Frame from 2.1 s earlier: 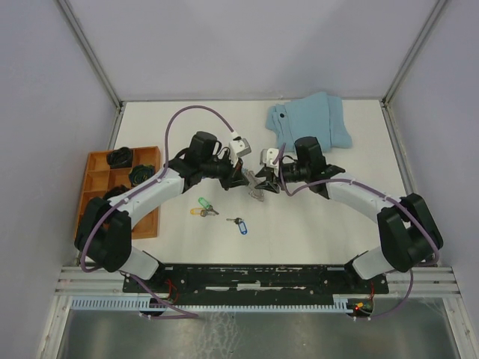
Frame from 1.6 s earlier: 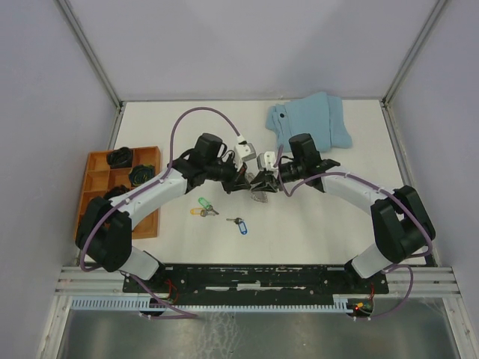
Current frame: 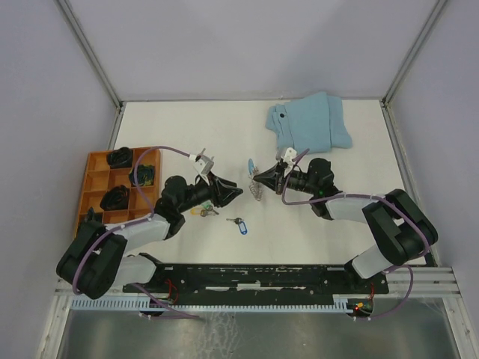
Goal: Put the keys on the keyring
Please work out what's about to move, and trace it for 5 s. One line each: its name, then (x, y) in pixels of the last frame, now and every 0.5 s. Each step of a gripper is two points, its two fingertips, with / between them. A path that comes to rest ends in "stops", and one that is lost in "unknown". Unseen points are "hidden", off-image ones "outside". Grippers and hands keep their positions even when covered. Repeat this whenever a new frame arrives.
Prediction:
metal keyring with blue handle: (254, 179) (252, 187) (253, 185) (253, 185) (254, 187) (256, 188) stops
robot's left gripper: (237, 185)/(242, 190) (241, 179)/(245, 183) (239, 173)/(242, 177) (246, 171)/(249, 175) (250, 176)/(250, 177) (249, 178)/(249, 178) (252, 183)/(252, 183) (251, 184)/(251, 184) stops
robot's right gripper: (254, 178)/(254, 178) (253, 175)/(253, 175) (253, 176)/(253, 176) (252, 177)/(252, 177) (252, 178)/(252, 178) (252, 181)/(252, 181) (255, 187)/(256, 182) stops

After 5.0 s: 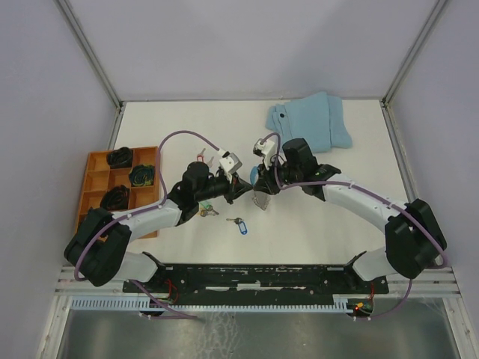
robot's left gripper: (252, 187)/(252, 187) (251, 185)/(252, 187) (241, 176)/(248, 181) (244, 181)/(251, 183) (248, 178)/(255, 180) (237, 185)/(246, 188) (230, 200)/(240, 203) (237, 189)/(245, 195) (249, 182)/(254, 191) (253, 190)/(256, 198) (256, 193)/(257, 198)
robot's right gripper: (254, 187)/(255, 186) (255, 188)/(255, 188) (257, 191)/(257, 191) (255, 190)/(255, 190) (256, 194)/(256, 194) (256, 194)/(256, 194) (260, 189)/(260, 189) (260, 190)/(260, 190) (260, 193)/(260, 193) stops

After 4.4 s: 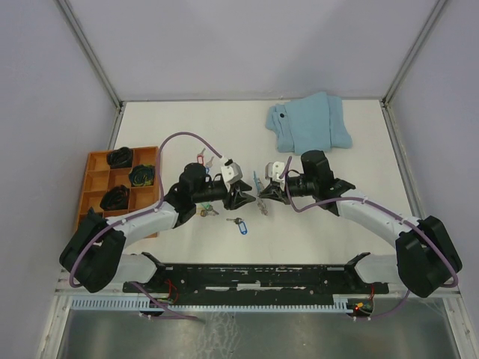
metal keyring with blue handle: (260, 194) (260, 194) (260, 195) (260, 194) (260, 194) (256, 190) (243, 181) (225, 177) (222, 177) (221, 179) (228, 182)
robot's left gripper: (252, 189)/(256, 198) (255, 193)/(257, 198) (257, 195)/(258, 198) (258, 198)/(258, 198) (259, 198)/(259, 198) (251, 187)/(251, 187) (237, 174)/(237, 174) (222, 167)/(222, 167) (217, 168)/(217, 168) (218, 170)/(218, 170) (224, 174)/(224, 174)
robot's right gripper: (260, 195)/(260, 195) (259, 196)/(259, 196) (258, 197)/(258, 197) (258, 196)/(258, 196) (259, 196)/(259, 196) (259, 194)/(260, 185) (258, 197)/(261, 188) (249, 219)/(254, 211) (238, 224)/(246, 217) (247, 220)/(255, 214) (271, 209)/(281, 204)

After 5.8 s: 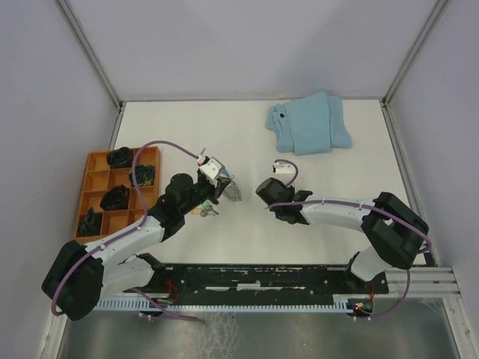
metal keyring with blue handle: (231, 186) (232, 187) (234, 188) (234, 189) (234, 190) (235, 191) (236, 191) stops
robot's left gripper: (231, 180)/(231, 180) (232, 182)/(232, 182) (234, 183)/(234, 183) (234, 183)/(234, 183) (234, 184)/(234, 184) (236, 185)/(236, 185) (236, 186)/(236, 186) stops
robot's right gripper: (277, 200)/(285, 200) (277, 201)/(284, 202) (275, 201)/(277, 201) (272, 200)/(278, 199) (275, 206)/(279, 205) (276, 204)/(276, 204) (271, 203)/(271, 203) (268, 207)/(268, 207) (267, 207)/(273, 204) (271, 210)/(279, 208) (268, 206)/(275, 204)

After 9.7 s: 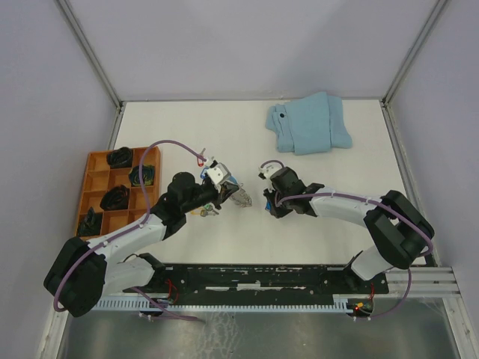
key with blue tag: (269, 204) hidden hidden (267, 206) (267, 206) (267, 206) (266, 205) (266, 204) (268, 190) (263, 192) (256, 195)
robot's left gripper: (239, 187)/(239, 187) (239, 187)/(239, 187) (238, 187)/(238, 187) (238, 187)/(238, 187) (238, 187)/(238, 187) (238, 187)/(238, 187) (238, 187)/(238, 187) (238, 187)/(238, 187) (240, 189)/(240, 189) (243, 192)/(243, 192) (244, 198)/(244, 198)
robot's right gripper: (271, 212)/(273, 211) (268, 208)/(274, 204) (269, 210)/(275, 207) (268, 210)/(271, 208) (267, 209)/(268, 208) (267, 210)/(268, 209) (268, 210)/(269, 210) (269, 210)/(269, 210) (267, 190)/(267, 190) (265, 188)/(265, 188) (257, 192)/(257, 192)

